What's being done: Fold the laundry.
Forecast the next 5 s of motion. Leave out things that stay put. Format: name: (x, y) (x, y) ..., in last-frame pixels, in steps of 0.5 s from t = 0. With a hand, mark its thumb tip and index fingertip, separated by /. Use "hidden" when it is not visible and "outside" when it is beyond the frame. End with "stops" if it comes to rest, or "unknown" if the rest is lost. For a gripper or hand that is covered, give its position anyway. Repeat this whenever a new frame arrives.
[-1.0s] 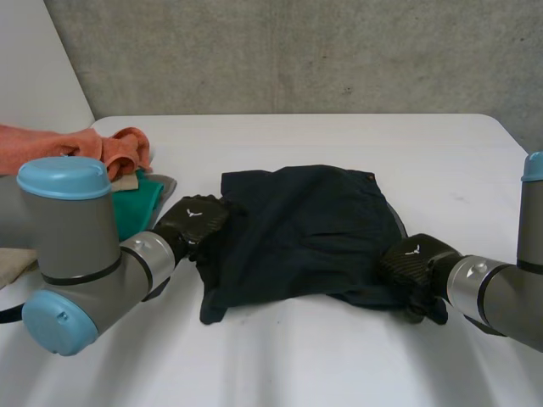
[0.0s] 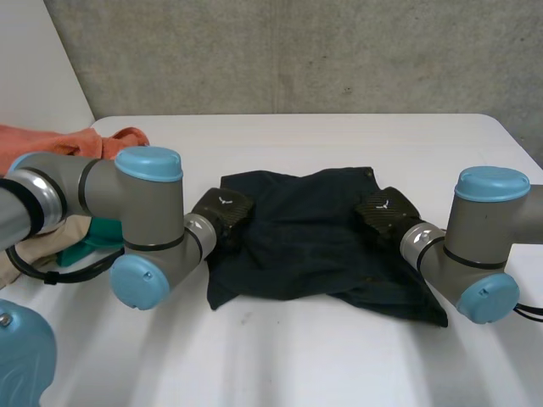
dark navy shorts: (312, 242) (324, 210) (296, 195) (257, 185) (231, 170) (252, 136) (273, 103) (295, 103) (316, 209) (316, 213) (316, 219)
left robot hand: (238, 242)/(251, 219) (221, 141)/(237, 124) (206, 109)/(224, 96) (193, 95)/(211, 85) (182, 83)/(201, 76) outside outside outside (229, 273)/(248, 244) (217, 286)/(234, 258) (219, 291)/(237, 263)
right robot hand: (375, 242)/(359, 224) (430, 165)/(410, 160) (396, 162)/(377, 154) (338, 179)/(323, 162) (293, 192)/(280, 168) outside outside outside (405, 283)/(380, 251) (423, 265)/(401, 233) (431, 288)/(400, 235)

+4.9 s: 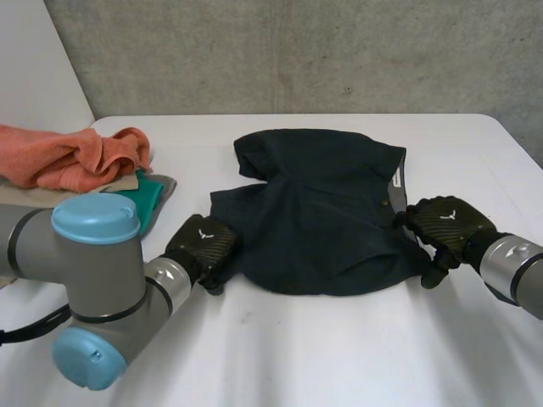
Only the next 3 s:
dark navy shorts: (316, 213) (318, 243) (320, 248) (320, 236) (319, 226) (313, 114) (312, 143)
left robot hand: (221, 286)/(238, 257) (212, 312)/(233, 288) (214, 283)/(232, 261) (213, 231)/(228, 211) (206, 188)/(220, 172) outside (210, 268)/(226, 242)
right robot hand: (427, 282)/(395, 224) (448, 312)/(421, 281) (447, 323)/(411, 279) (439, 283)/(402, 238) (436, 218)/(409, 196) outside (416, 264)/(395, 242)

